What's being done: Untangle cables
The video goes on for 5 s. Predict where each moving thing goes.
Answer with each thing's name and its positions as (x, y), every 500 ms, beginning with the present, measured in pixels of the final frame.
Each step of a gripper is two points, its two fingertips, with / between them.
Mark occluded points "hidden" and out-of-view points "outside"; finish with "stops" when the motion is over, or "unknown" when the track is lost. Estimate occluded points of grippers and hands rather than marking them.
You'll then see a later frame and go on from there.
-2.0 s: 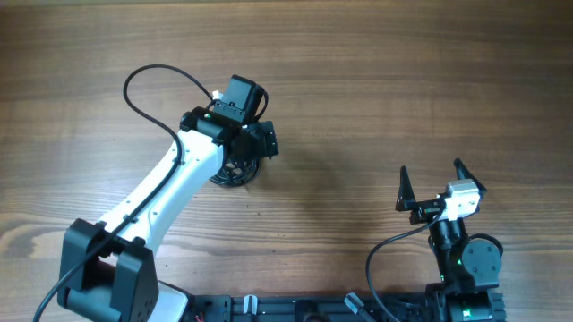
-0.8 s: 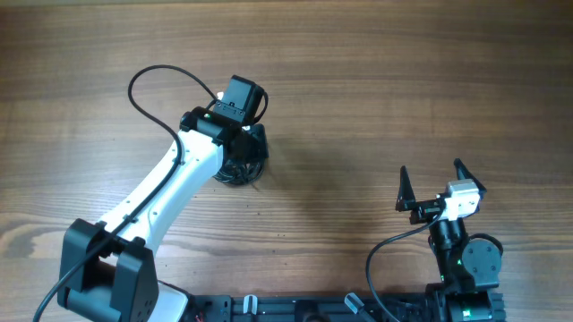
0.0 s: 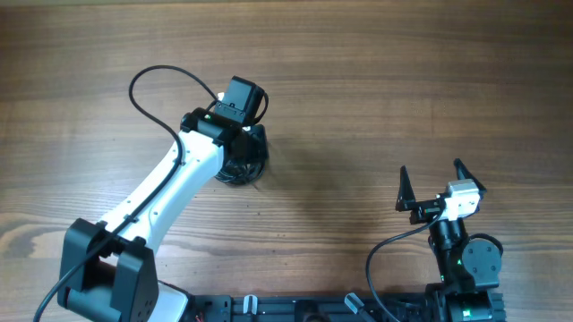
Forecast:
black tangled cable bundle: (239, 162) (239, 162) (245, 154) (251, 147) (248, 149) stops
robot's left gripper: (245, 152)/(259, 150) (253, 154)/(254, 154) (256, 149)/(257, 149) (244, 143)/(244, 143) (231, 143)/(232, 143) (238, 145)/(239, 145) (239, 145)/(239, 145) (238, 145)/(239, 145) (238, 145)/(239, 145) (238, 145)/(239, 145) (231, 142)/(231, 142)
robot's right gripper: (404, 168)/(454, 161) (404, 168)/(454, 161) (404, 168)/(454, 161) (400, 169)/(448, 162) (387, 170)/(410, 174) (370, 119)/(397, 126) (343, 132)/(361, 131) (292, 147)/(308, 144) (269, 155)/(288, 153) (260, 139)/(275, 140) (279, 140)/(282, 140)

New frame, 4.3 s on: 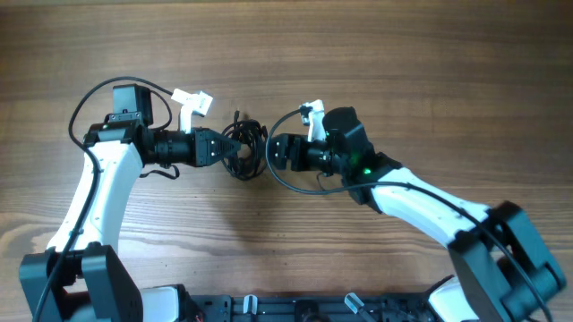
black tangled cable bundle: (245, 149) (246, 152) (247, 154) (249, 155) (261, 150) (262, 152) (249, 162) (244, 168) stops
robot's left gripper: (238, 145)/(239, 145) (237, 144)/(237, 144) (230, 143)/(231, 143) (247, 152)/(247, 152) (248, 152)/(249, 152) (236, 145)/(236, 145) (240, 148)/(246, 148) (231, 147)/(261, 149) (206, 147)/(243, 137) (204, 136)/(239, 120) (186, 141)/(219, 116)
robot's right gripper: (259, 146)/(281, 147) (271, 141)/(271, 141) (266, 154)/(282, 152) (254, 162)/(274, 159) (266, 155)/(267, 155) (301, 151)/(301, 152) (290, 137)/(302, 139) (277, 147)/(297, 147) (269, 152)/(295, 150) (251, 164)/(277, 156) (227, 172)/(253, 155)

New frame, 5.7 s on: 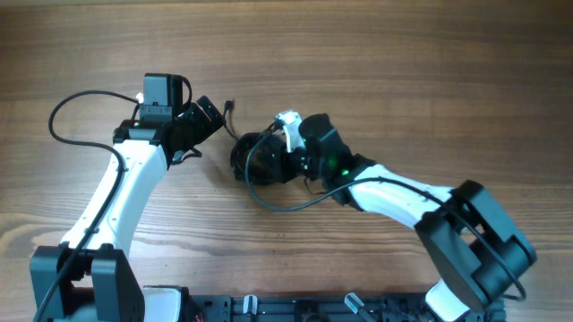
black tangled cable bundle: (259, 157) (269, 164) (278, 166) (279, 166) (279, 166) (279, 166) (281, 167) (312, 173) (321, 174) (312, 175) (310, 175)
robot's right gripper: (261, 157)/(261, 157) (276, 184)/(277, 184) (285, 186)/(309, 190) (286, 157)/(320, 159) (290, 154)/(326, 155) (275, 128)/(306, 132) (238, 176)/(272, 172) (270, 180)/(304, 187) (277, 167)/(312, 167) (263, 176)/(303, 179) (259, 174)/(300, 177)

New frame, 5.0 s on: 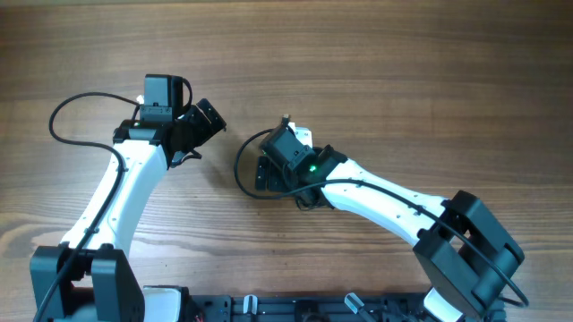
black tangled cable bundle: (310, 175) (304, 174) (284, 171) (260, 169) (263, 169) (262, 175) (264, 201) (264, 202) (264, 199) (278, 179) (291, 163)
robot's left gripper: (185, 145)/(218, 119) (185, 145)/(218, 119) (185, 145)/(218, 119) (185, 145)/(218, 119) (185, 145)/(218, 119) (185, 146)/(218, 120) (185, 153)/(218, 127) (198, 154)/(234, 137) (197, 153)/(234, 136) (198, 150)/(233, 134) (244, 151)/(266, 159)
robot's right gripper: (259, 174)/(300, 177) (253, 167)/(293, 170) (262, 162)/(278, 161) (263, 162)/(287, 162) (273, 138)/(295, 142) (272, 162)/(272, 162) (272, 163)/(290, 163) (264, 162)/(278, 162) (264, 176)/(265, 176) (274, 148)/(275, 148) (278, 139)/(279, 139)

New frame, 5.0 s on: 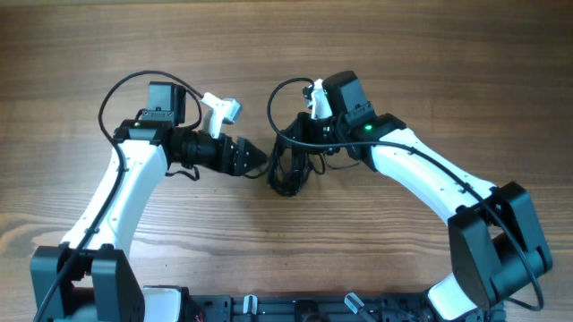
black tangled cable bundle: (291, 163) (277, 164) (279, 164) (275, 155) (253, 161) (250, 165) (249, 165) (249, 165) (249, 165) (248, 164) (249, 159)
robot's left gripper: (244, 151)/(266, 159) (252, 147)/(275, 158) (252, 150)/(274, 159) (257, 149)/(259, 149) (222, 149)/(224, 148) (199, 146)/(202, 145) (204, 147)/(225, 142) (208, 148)/(237, 140) (210, 143)/(244, 128) (219, 155)/(248, 141) (218, 162)/(219, 162)
robot's right gripper: (278, 139)/(279, 139) (268, 138)/(269, 138) (268, 138)/(269, 138) (274, 135)/(274, 136) (306, 141)/(307, 141) (304, 139)/(320, 146) (279, 142)/(287, 144) (257, 163)/(261, 163) (256, 171)/(256, 171) (245, 171)/(245, 171) (256, 160)/(259, 160)

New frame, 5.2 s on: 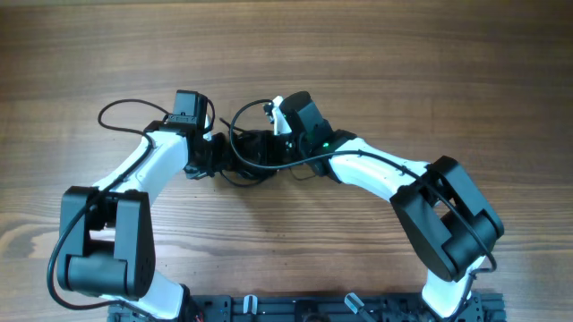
black tangled cable bundle: (249, 157) (265, 161) (280, 170) (280, 168) (280, 161) (277, 150) (258, 144) (234, 142) (236, 140) (244, 133) (254, 124)
robot's left gripper: (225, 164)/(226, 164) (234, 165)/(235, 165) (250, 165)/(252, 165) (250, 166)/(253, 165) (250, 165)/(253, 165) (243, 155)/(243, 155) (199, 171)/(200, 171) (201, 180)/(223, 165) (201, 155)/(219, 144) (224, 153)/(224, 153) (244, 123)/(244, 123)
robot's right gripper: (245, 153)/(248, 153) (250, 157)/(256, 156) (258, 133)/(264, 131) (266, 143)/(274, 141) (270, 143)/(270, 143) (280, 121)/(281, 121) (379, 68)/(379, 68) (333, 115)/(335, 115) (314, 127)/(324, 127) (310, 124)/(321, 124) (305, 120)/(324, 120)

